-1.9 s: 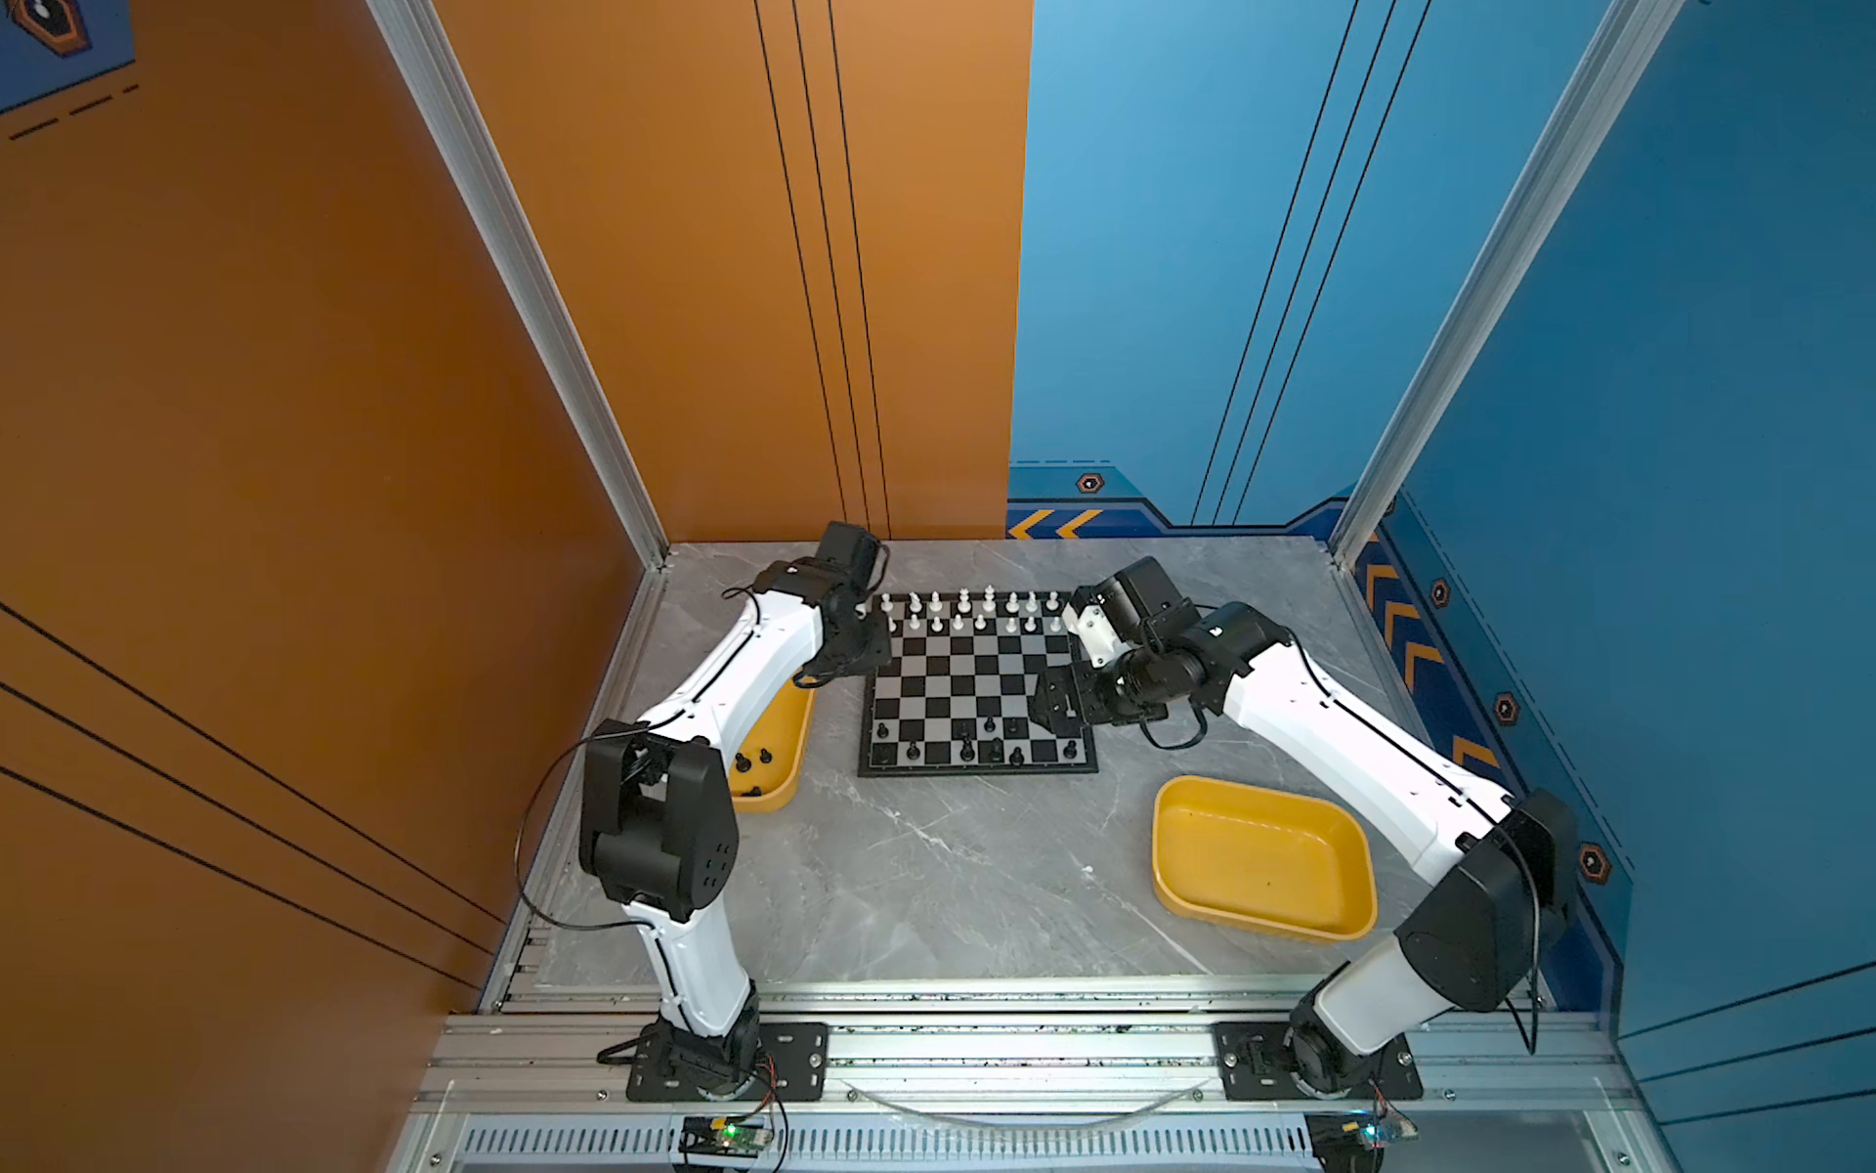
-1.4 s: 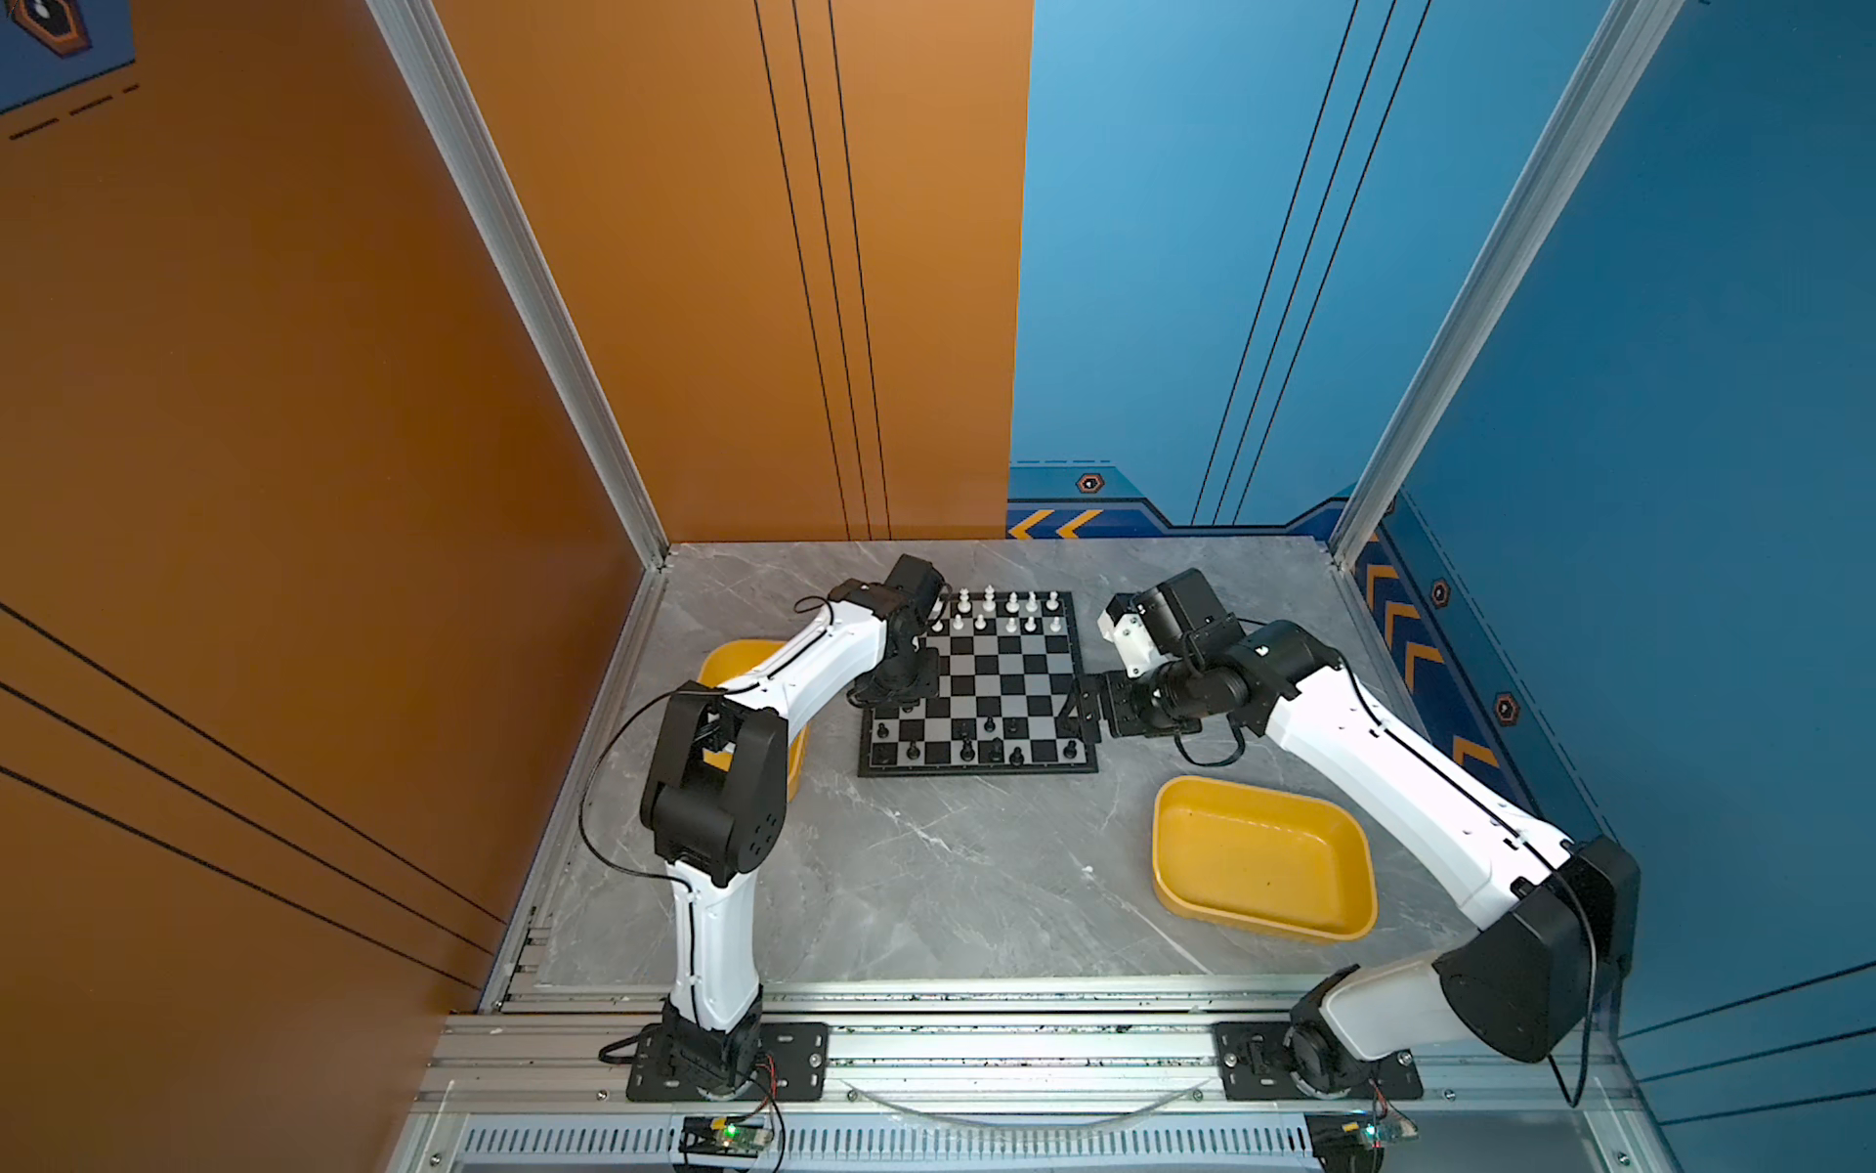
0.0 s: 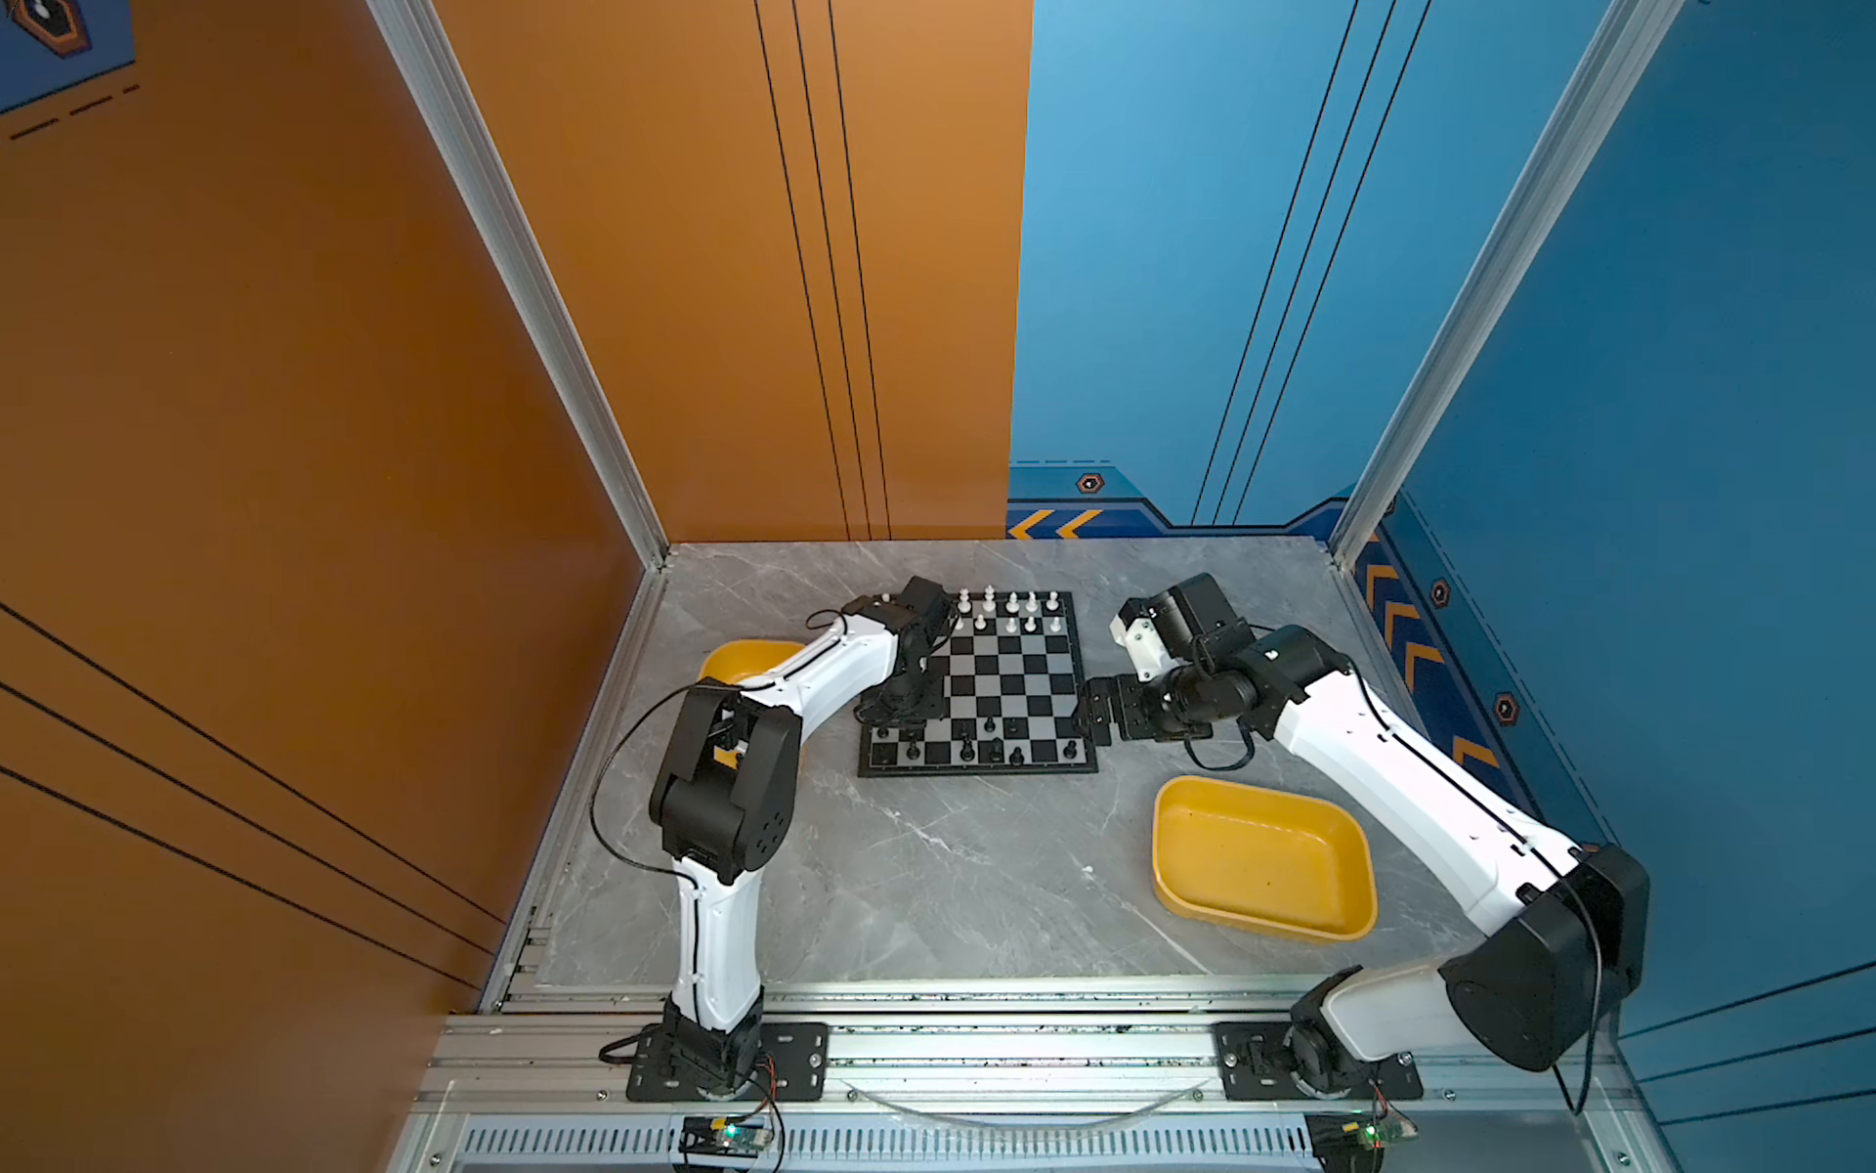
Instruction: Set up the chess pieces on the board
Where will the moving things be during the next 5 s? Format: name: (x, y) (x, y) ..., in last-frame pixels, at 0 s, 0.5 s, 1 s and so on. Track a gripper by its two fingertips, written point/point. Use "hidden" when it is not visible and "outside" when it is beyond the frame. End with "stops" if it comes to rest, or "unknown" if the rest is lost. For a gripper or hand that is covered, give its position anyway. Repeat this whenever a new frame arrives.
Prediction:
black chess piece: hidden hidden (765, 757) (765, 757) (765, 757) (765, 757) (767, 752) (812, 700) (901, 695) (941, 717) (941, 723)
left gripper: (903, 727)/(918, 724) (882, 710)/(903, 706) (815, 715)/(835, 708) (753, 760)/(774, 751) (753, 762)/(774, 754) (755, 761)/(772, 754) (758, 755)/(772, 749) (803, 701)/(818, 697) (892, 693)/(907, 690) (932, 714)/(948, 711) (932, 720)/(949, 717)
right gripper: (1076, 730)/(1091, 745) (1070, 727)/(1085, 741) (1048, 713)/(1063, 728) (1023, 695)/(1038, 710) (1020, 686)/(1035, 701) (1020, 684)/(1035, 699) (1021, 682)/(1036, 696) (1032, 691)/(1046, 706) (1060, 714)/(1075, 728) (1081, 725)/(1095, 740) (1089, 726)/(1103, 741)

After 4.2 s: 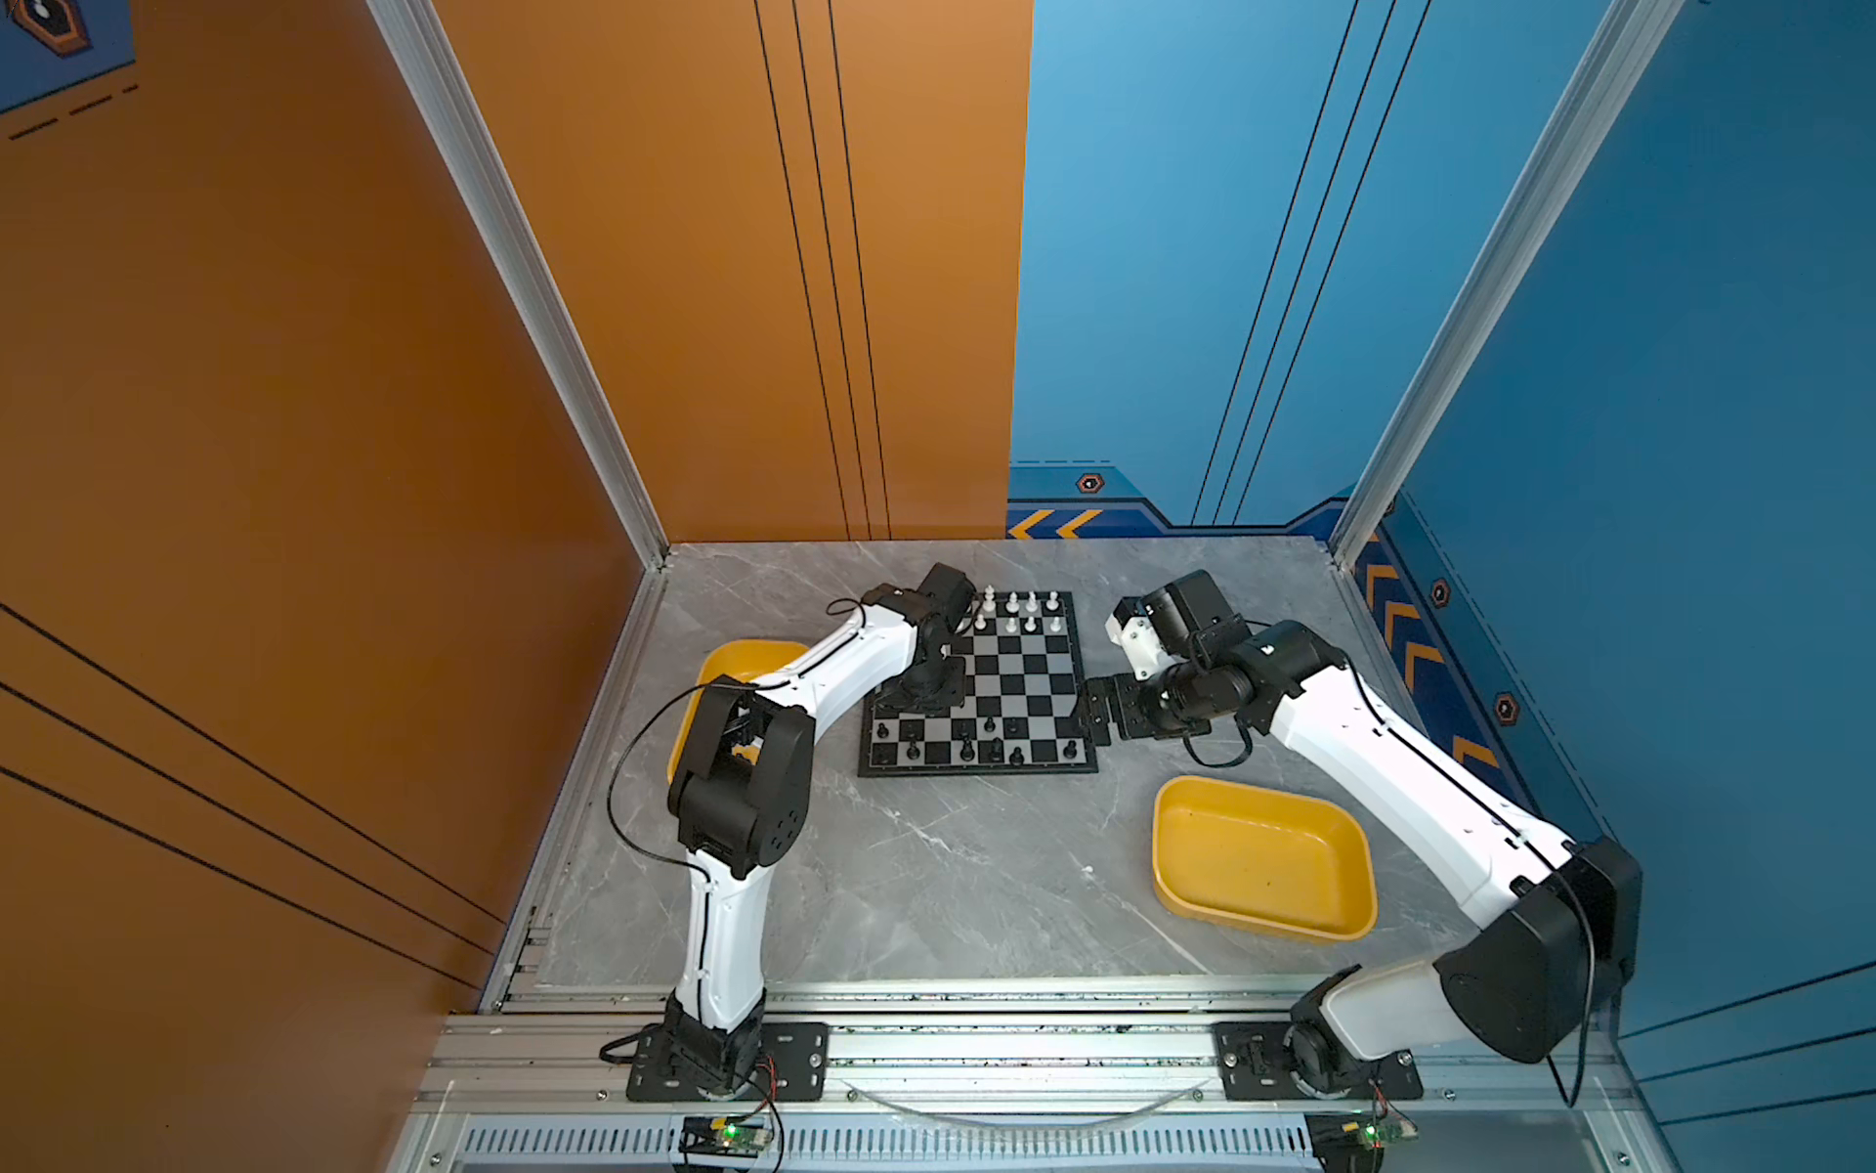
black chess piece: hidden hidden hidden hidden hidden (742, 762) (742, 762) (742, 762) (742, 762) (771, 736) (900, 672)
left gripper: (932, 710)/(947, 707) (932, 716)/(948, 713) (932, 723)/(949, 720) (871, 733)/(890, 728) (796, 744)/(815, 737) (730, 755)/(750, 746) (730, 763)/(750, 754) (731, 768)/(750, 760) (734, 766)/(750, 760) (762, 736)/(777, 730) (891, 672)/(906, 669)
right gripper: (1076, 724)/(1091, 739) (1084, 726)/(1098, 740) (1092, 727)/(1106, 742) (1078, 718)/(1092, 732) (1058, 705)/(1072, 720) (1038, 694)/(1052, 708) (1016, 683)/(1030, 698) (1004, 677)/(1018, 692) (1007, 677)/(1022, 692) (1026, 680)/(1041, 695) (1082, 718)/(1096, 733)

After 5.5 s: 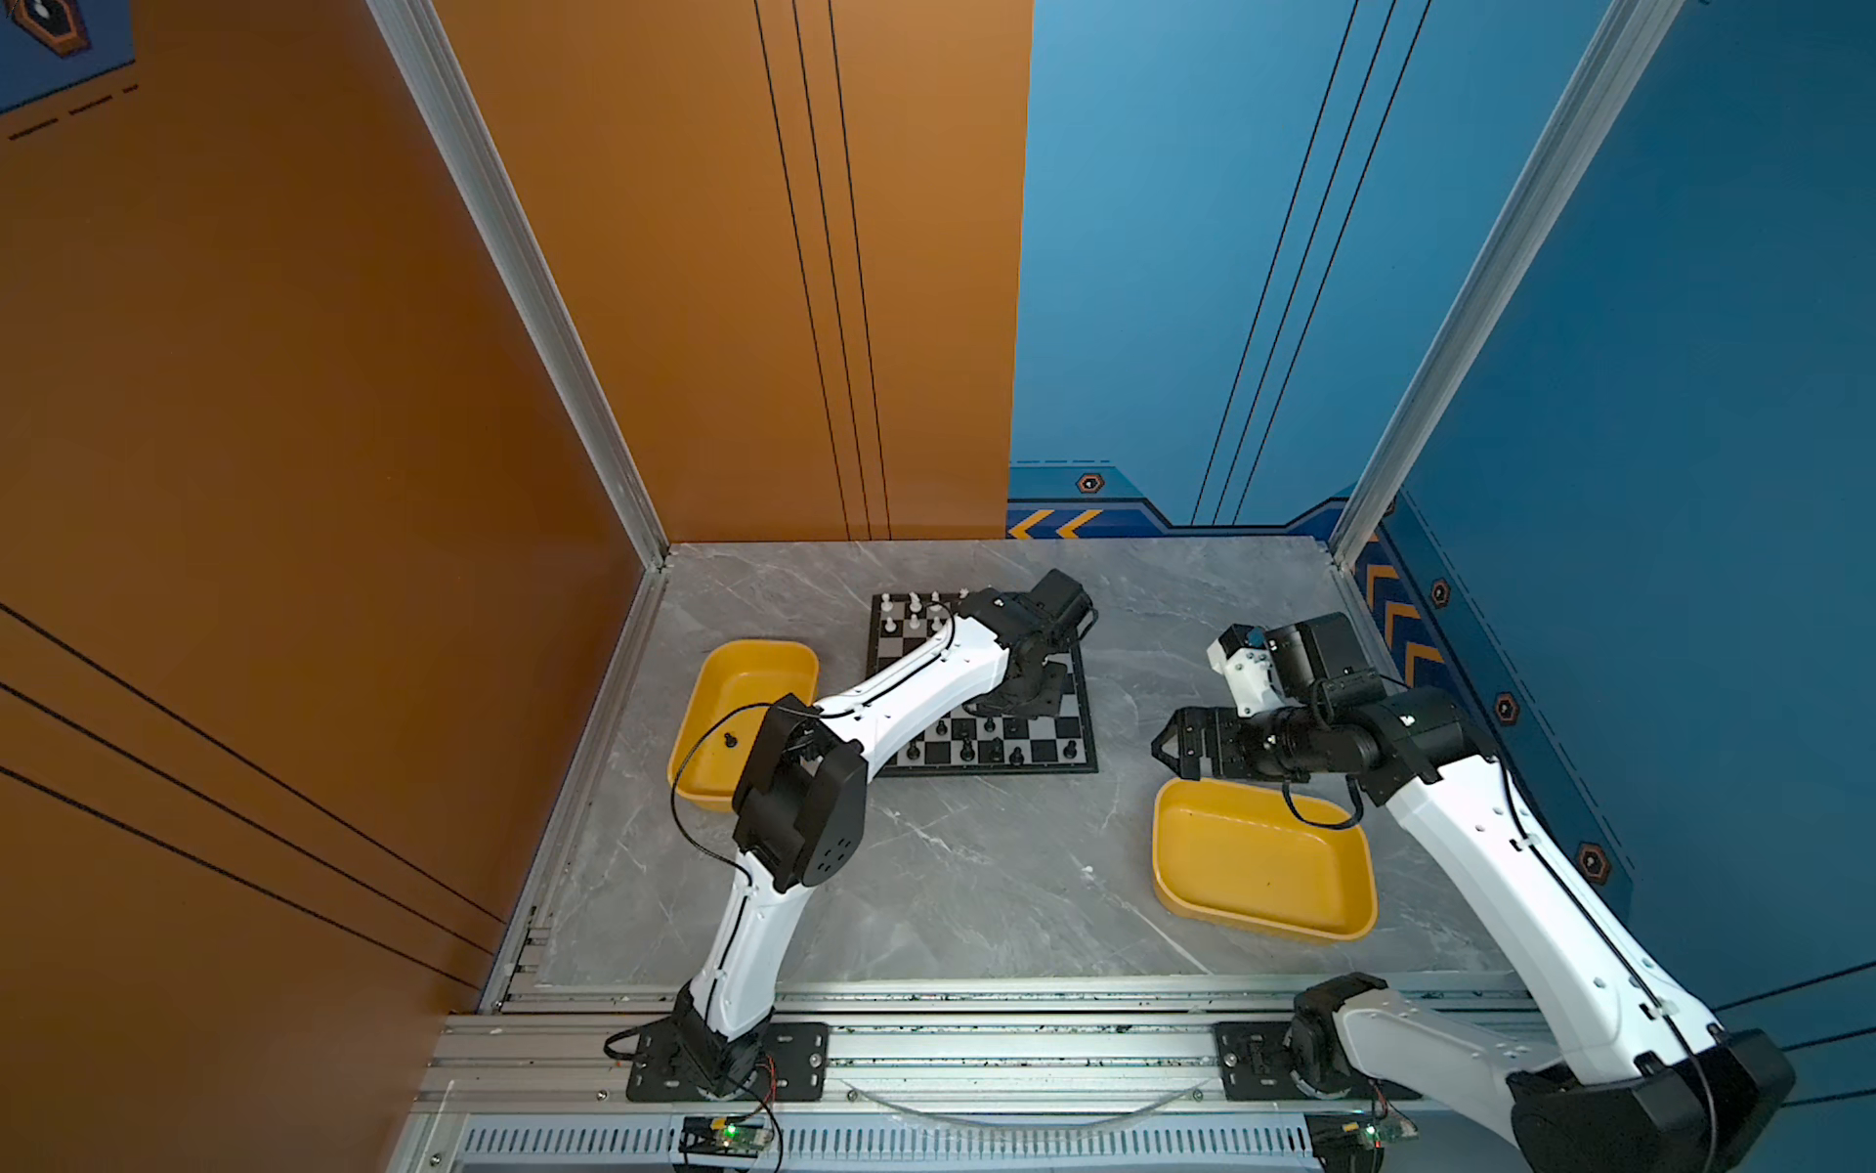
left gripper: (1041, 710)/(1055, 707) (1048, 720)/(1063, 717) (1055, 730)/(1070, 727) (1012, 718)/(1033, 716) (947, 721)/(967, 718) (932, 748)/(953, 745) (935, 751)/(950, 748) (938, 745)/(953, 742) (943, 740)/(960, 737) (948, 734)/(967, 731) (935, 724)/(956, 720)
right gripper: (1152, 751)/(1169, 771) (1156, 757)/(1174, 777) (1161, 762)/(1178, 783) (1157, 761)/(1175, 782) (1147, 758)/(1165, 778) (1134, 754)/(1152, 771) (1129, 751)/(1146, 768) (1129, 748)/(1146, 765) (1122, 747)/(1140, 764) (1116, 746)/(1134, 763) (1103, 742)/(1120, 759)

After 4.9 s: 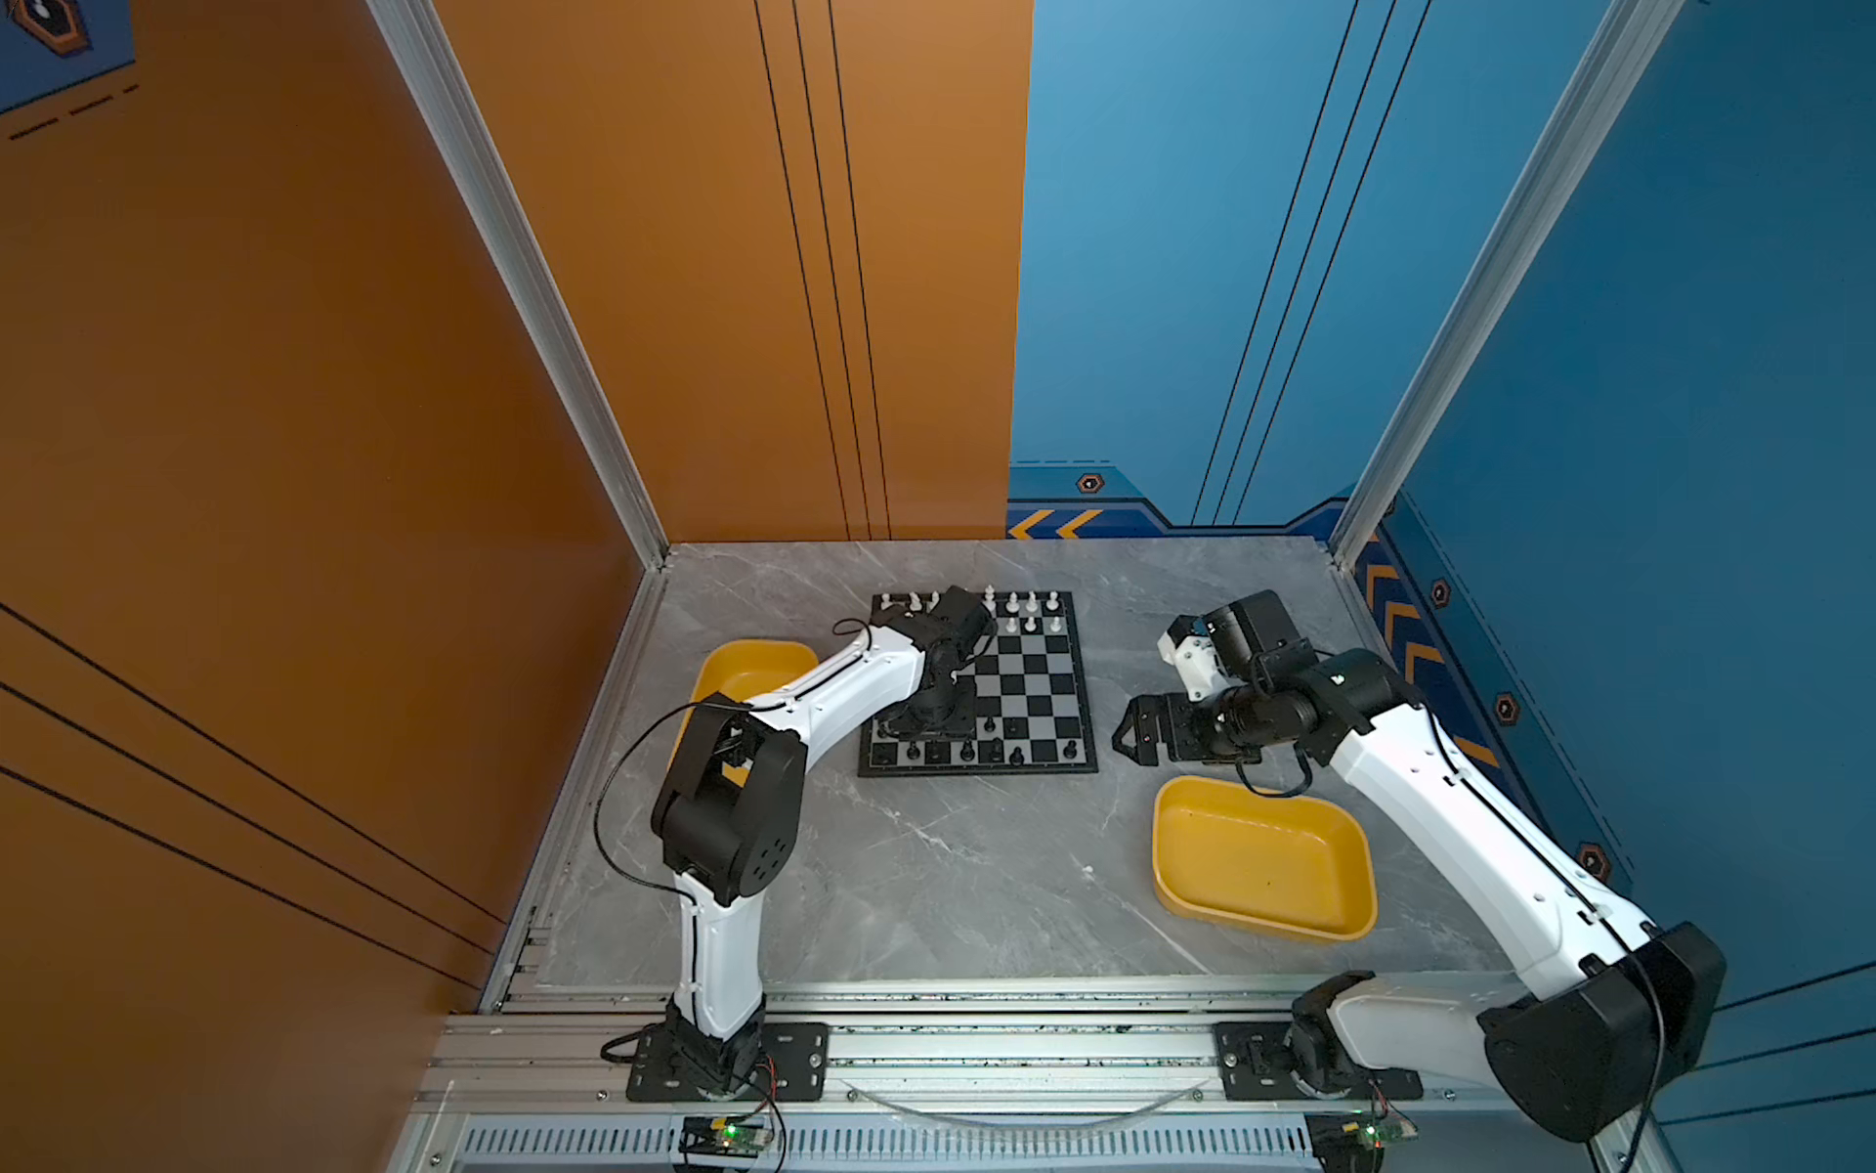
black chess piece: hidden hidden hidden (730, 739) (730, 739) (730, 739) (730, 739) (730, 739) (735, 734) (827, 672) (1011, 683)
left gripper: (953, 730)/(973, 727) (865, 698)/(885, 692) (758, 738)/(778, 730) (717, 743)/(737, 734) (720, 741)/(740, 733) (721, 745)/(742, 736) (723, 743)/(740, 736) (724, 742)/(739, 736) (729, 735)/(743, 729) (821, 672)/(836, 669) (1005, 680)/(1020, 677)
right gripper: (1111, 745)/(1129, 762) (1073, 730)/(1088, 745) (987, 678)/(1002, 692) (946, 648)/(960, 663) (948, 637)/(963, 652) (958, 633)/(973, 648) (963, 633)/(978, 648) (964, 633)/(979, 648) (969, 636)/(984, 650) (1048, 669)/(1062, 684) (1146, 724)/(1164, 742)

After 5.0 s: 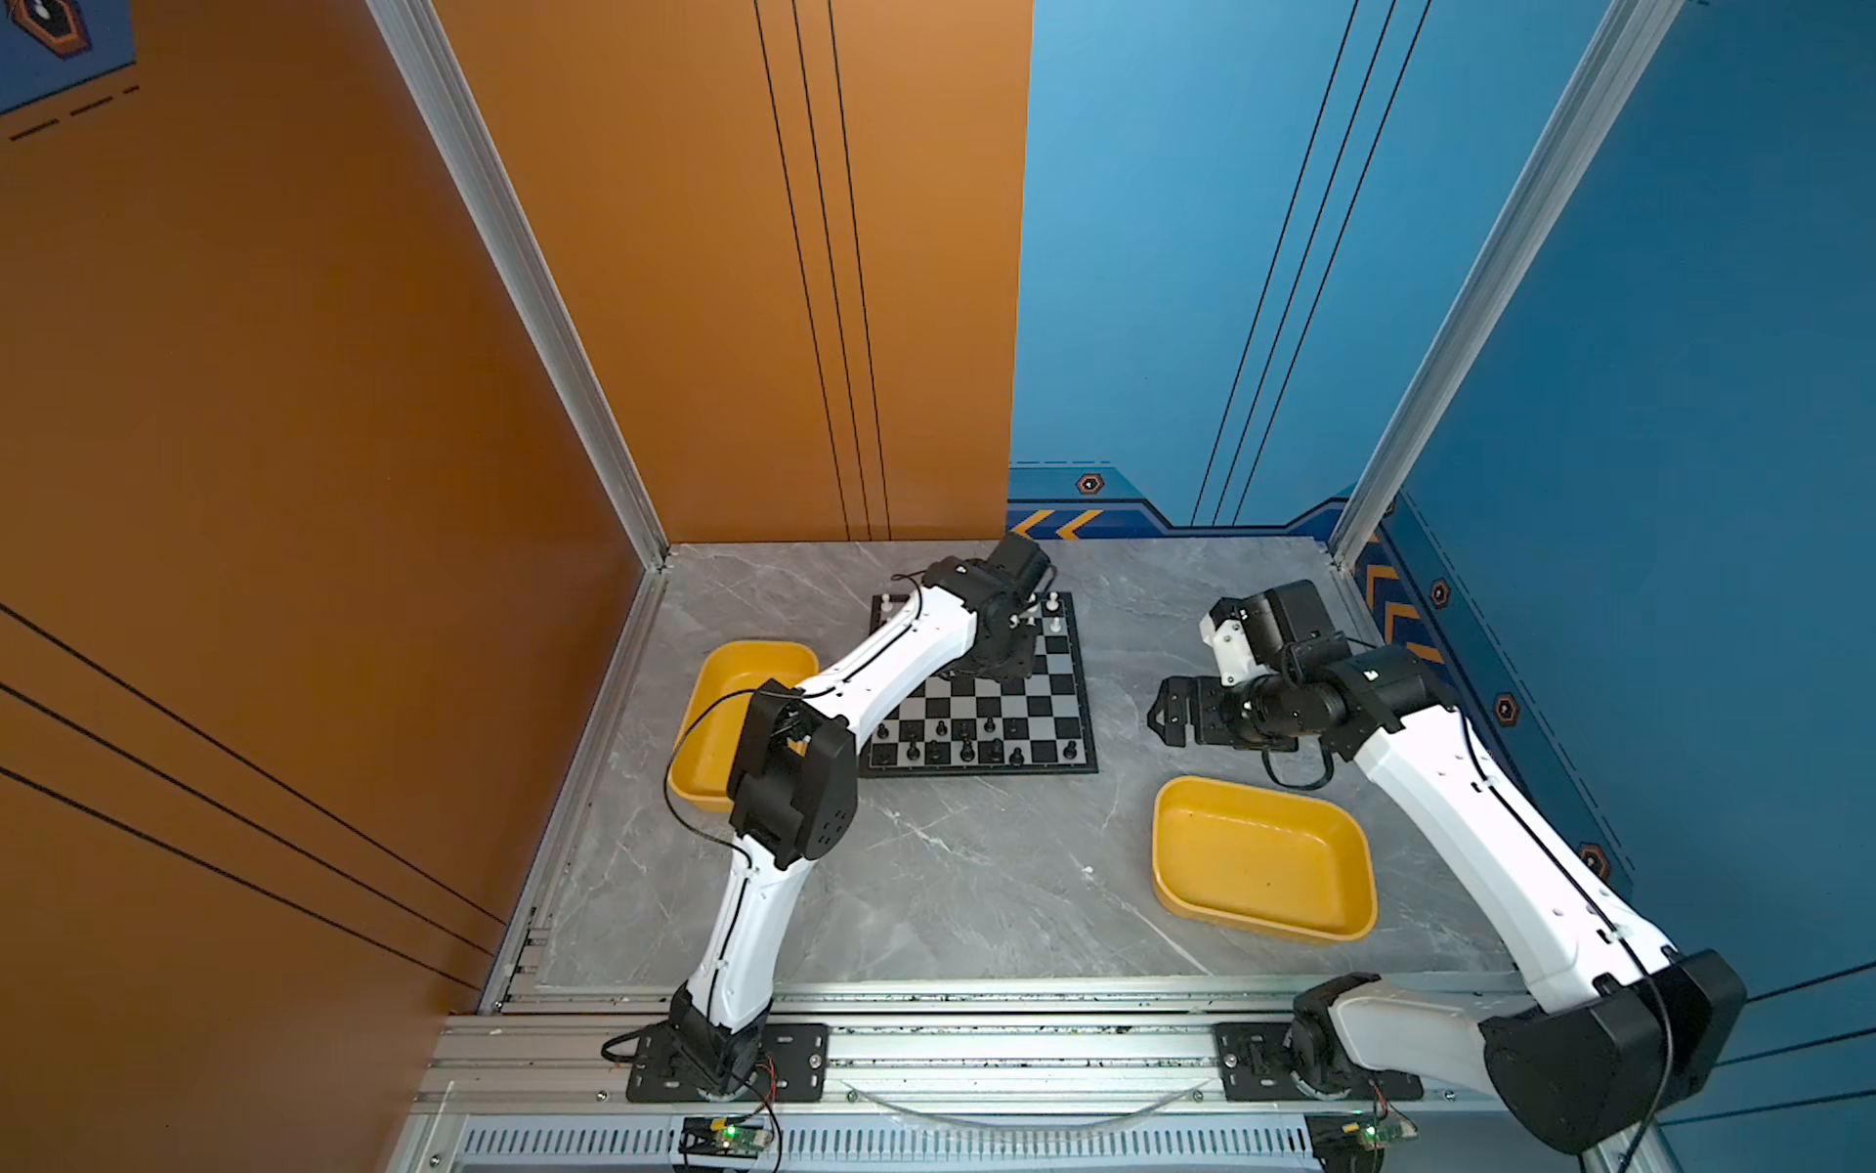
yellow tray: (745, 724) (745, 724) (745, 724) (745, 724) (745, 724) (745, 724) (745, 724) (745, 724) (745, 724) (750, 748) (756, 774)
black chess piece: (1011, 683) hidden hidden (1038, 724) stops
black chess piece: hidden (753, 789) (753, 789) (753, 789) (753, 789) (753, 789) (753, 789) (753, 789) (753, 789) (751, 819) (749, 851)
left gripper: (1005, 680)/(1020, 677) (1035, 710)/(1049, 707) (1035, 712)/(1049, 709) (1032, 720)/(1047, 717) (1032, 724)/(1046, 721) (1029, 724)/(1049, 721) (1026, 689)/(1046, 686) (856, 648)/(876, 642) (776, 725)/(797, 716) (756, 773)/(777, 763) (740, 820)/(762, 809)
right gripper: (1146, 724)/(1164, 742) (1176, 736)/(1193, 757) (1178, 736)/(1196, 757) (1181, 741)/(1198, 761) (1181, 742)/(1199, 762) (1184, 742)/(1201, 762) (1178, 736)/(1196, 757) (1129, 686)/(1143, 704) (1052, 620)/(1066, 635) (1038, 616)/(1052, 630) (1029, 616)/(1043, 630)

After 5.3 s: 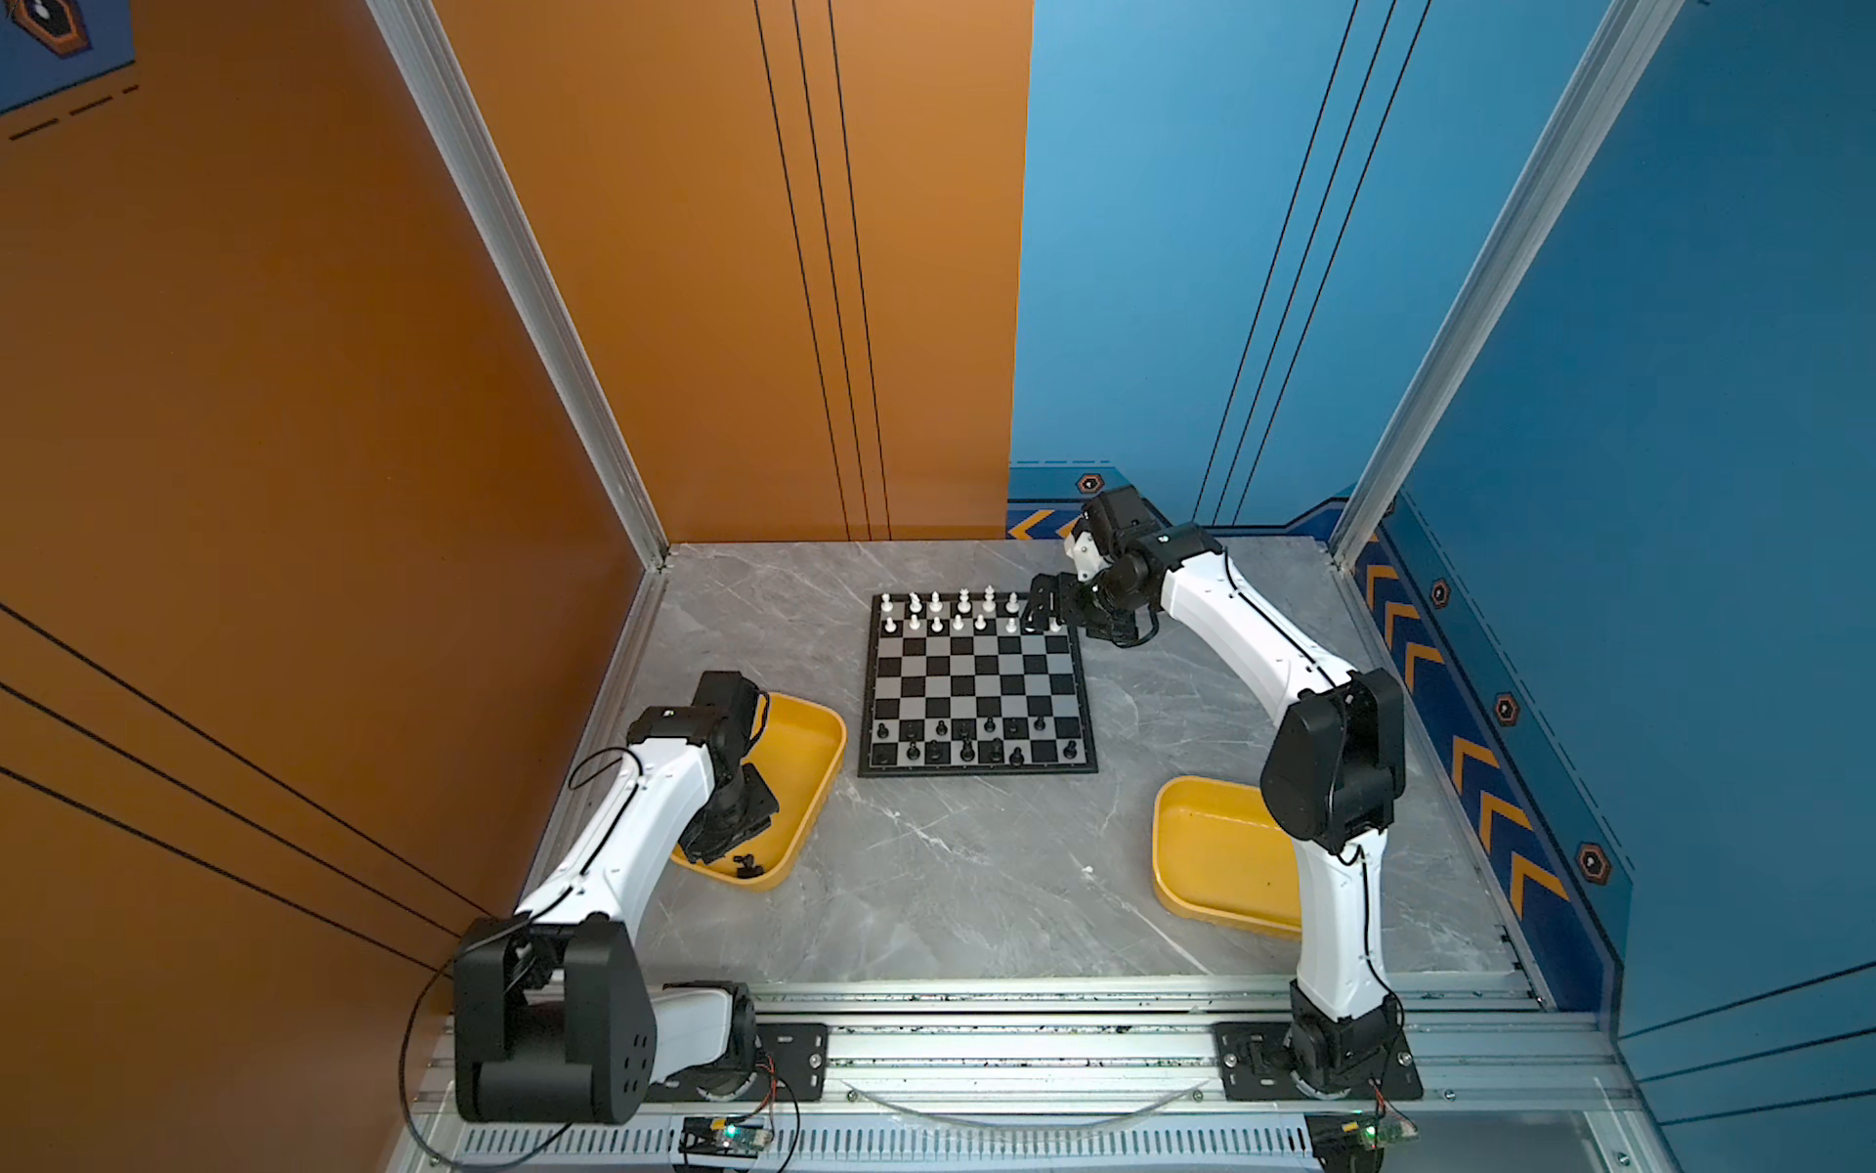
black chess piece: (747, 871) (749, 871) (761, 860) (786, 815) (809, 742) (814, 735) (818, 728) (822, 723) stops
black chess piece: (742, 859) (743, 859) (745, 859) hidden (709, 795) (715, 792) (721, 790) (726, 788) stops
left gripper: (730, 847)/(753, 836) (736, 853)/(766, 841) (740, 856)/(770, 845) (732, 822)/(756, 814) (730, 774)/(756, 765) (754, 761)/(781, 750) (777, 747)/(806, 734) (794, 737)/(822, 723) (800, 732)/(826, 720) stops
right gripper: (1023, 616)/(1038, 630) (1030, 590)/(1044, 605) (1035, 574)/(1049, 589) (1036, 569)/(1050, 584) (1038, 569)/(1052, 584) (1035, 586)/(1050, 600) (1033, 603)/(1048, 617) (1032, 616)/(1047, 630) (1033, 622)/(1048, 637) stops

